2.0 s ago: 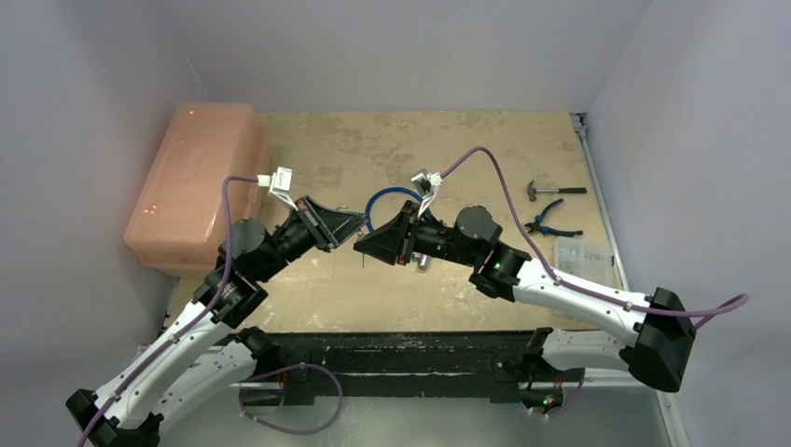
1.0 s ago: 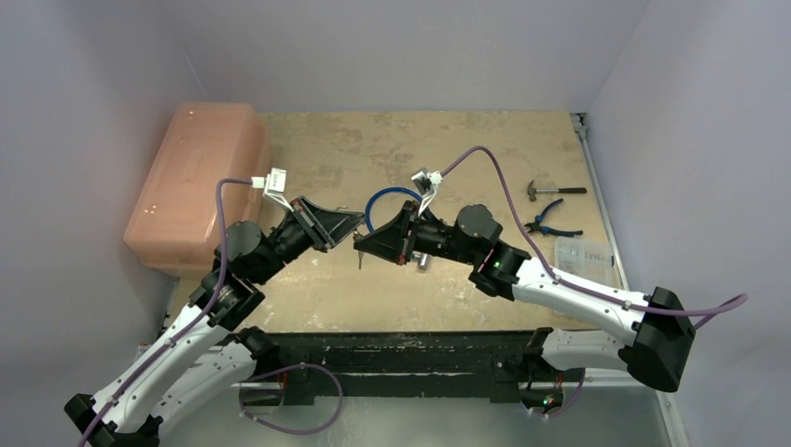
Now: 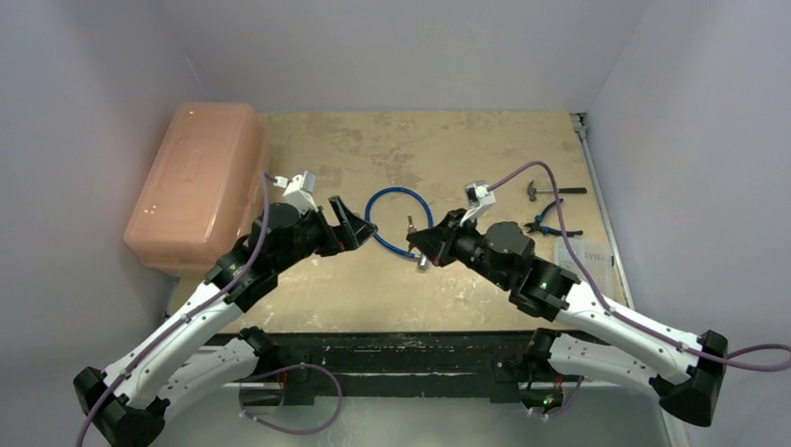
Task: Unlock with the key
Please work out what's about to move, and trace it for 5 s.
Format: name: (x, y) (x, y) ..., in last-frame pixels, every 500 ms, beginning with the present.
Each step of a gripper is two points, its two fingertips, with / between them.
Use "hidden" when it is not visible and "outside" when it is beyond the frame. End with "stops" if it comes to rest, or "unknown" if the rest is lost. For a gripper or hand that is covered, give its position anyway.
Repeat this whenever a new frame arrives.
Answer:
blue cable lock: (399, 226) (399, 226) (399, 226) (399, 225) (399, 221) (403, 220) (404, 235) (408, 247) stops
small keys on a ring: (410, 235) (457, 233) (480, 237) (486, 237) (489, 239) (492, 241) (502, 241) stops
robot's left gripper: (348, 232)/(374, 227) (370, 257)/(401, 254) (405, 265)/(435, 269) (418, 253)/(440, 259) (421, 249)/(429, 251) (429, 247)/(431, 247) (433, 269)/(435, 269) (432, 272)/(449, 273) (439, 267)/(454, 269) (430, 271)/(449, 273) (427, 276)/(446, 279)
robot's right gripper: (411, 234)/(411, 234) (457, 231)/(457, 231) (480, 234)/(480, 234) (485, 235)/(485, 235) (488, 238)/(488, 238) (493, 239)/(493, 239) (502, 239)/(502, 239) stops

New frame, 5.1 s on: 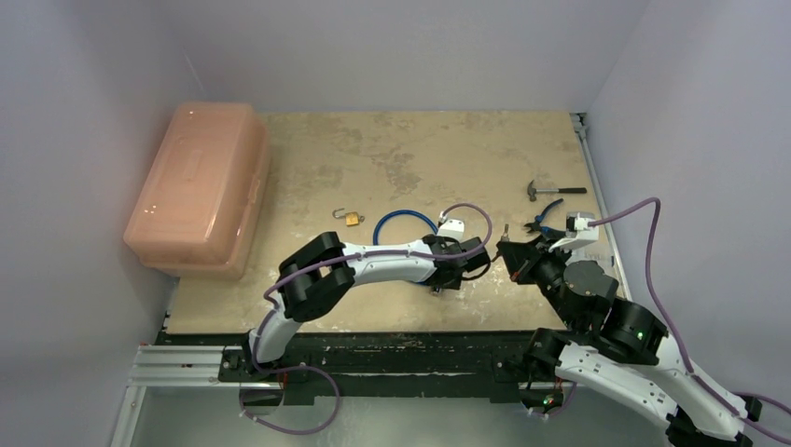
blue cable lock: (408, 248) (402, 250) (363, 262) (352, 259) (349, 258) (349, 258) (349, 258) (349, 258) (349, 258) (349, 258) (351, 265)
small keys on a ring: (502, 243) (502, 243) (501, 243) (491, 244) (482, 249) (457, 274) (446, 297) (443, 304) (447, 292) stops
robot's left gripper: (428, 277)/(446, 280) (431, 278)/(437, 278) (398, 280)/(404, 277) (375, 268)/(400, 253) (374, 227)/(399, 242) (382, 237)/(382, 260) (392, 235)/(386, 260) (388, 217)/(384, 248) (391, 232)/(379, 261) (394, 253)/(380, 275) (391, 270)/(390, 271)
robot's right gripper: (501, 241)/(501, 241) (501, 242)/(501, 242) (500, 241)/(500, 241) (491, 241)/(491, 241) (482, 246)/(482, 246) (457, 271)/(457, 271) (445, 294)/(445, 294) (442, 301)/(442, 301) (447, 289)/(447, 289) (448, 296)/(448, 296) (446, 296)/(446, 296)

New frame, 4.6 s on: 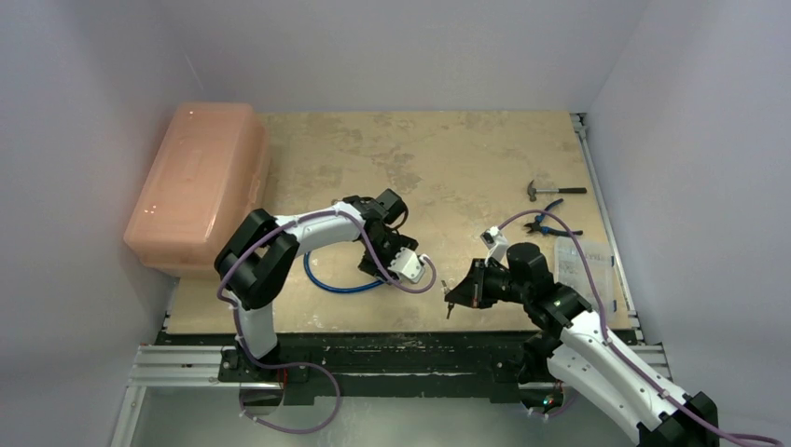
blue cable lock: (349, 258) (351, 266) (357, 273) (367, 273) (372, 273) stops
robot's left gripper: (395, 258)/(382, 277) (392, 269)/(390, 272) (397, 270)/(394, 273) (406, 261)/(404, 265) stops

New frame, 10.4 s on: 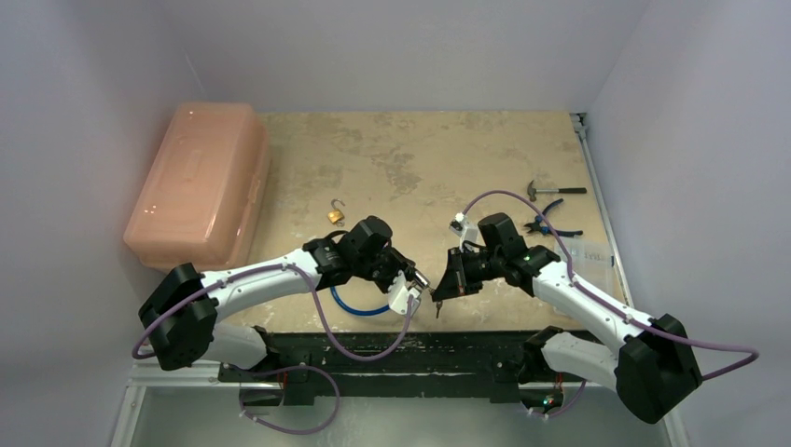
blue cable lock: (376, 278) (376, 278) (377, 278) (377, 278) (376, 278) (375, 278) (381, 265) (392, 243) (403, 237) (414, 254) (415, 253)
small keys on a ring: (435, 298) (435, 298) (435, 295) (434, 294) (432, 292) (429, 290) (424, 275) (417, 251) (411, 233) (410, 225) (412, 217)
robot's left gripper: (412, 269)/(410, 272) (413, 269)/(410, 272) (414, 270)/(412, 273) (414, 270)/(412, 273) (413, 269)/(410, 273) (411, 266)/(408, 269) (409, 248)/(407, 252) (406, 221)/(406, 225) (401, 200)/(403, 204) (399, 195)/(402, 199) (405, 196)/(417, 220)
robot's right gripper: (434, 296)/(434, 296) (434, 295)/(434, 295) (434, 294)/(434, 294) (434, 293)/(434, 293) (432, 291)/(432, 291) (428, 289)/(428, 289) (423, 274)/(423, 274) (418, 246)/(418, 246) (414, 223)/(414, 223) (414, 215)/(414, 215) (417, 209)/(417, 209)

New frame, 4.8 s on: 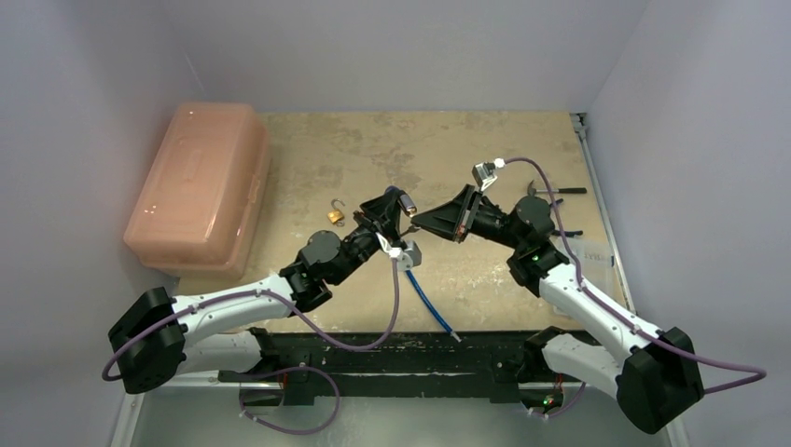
blue cable lock: (414, 254) (417, 249) (421, 250) (424, 251) (427, 252) (427, 252) (424, 252) (404, 234) (382, 215) (388, 216) (394, 214)
small keys on a ring: (410, 225) (415, 201) (425, 202) (434, 204) (440, 206) (445, 209) (450, 212) (443, 216) (436, 221) (438, 229) hidden
robot's left gripper: (399, 195)/(403, 201) (408, 198)/(424, 232) (369, 163)/(408, 184) (384, 195)/(419, 212) (397, 253)/(427, 261) (400, 290)/(420, 295) (412, 292)/(413, 292) (375, 272)/(375, 272) (340, 237)/(341, 237) (350, 235)/(350, 236) (348, 226)/(354, 227)
robot's right gripper: (415, 216)/(415, 216) (418, 194)/(418, 194) (429, 193)/(429, 193) (436, 200)/(436, 200) (442, 201)/(442, 201) (448, 205)/(448, 205) (451, 208)/(451, 208) (451, 212)/(451, 212) (435, 217)/(435, 217) (437, 227)/(437, 227) (436, 229)/(456, 240)

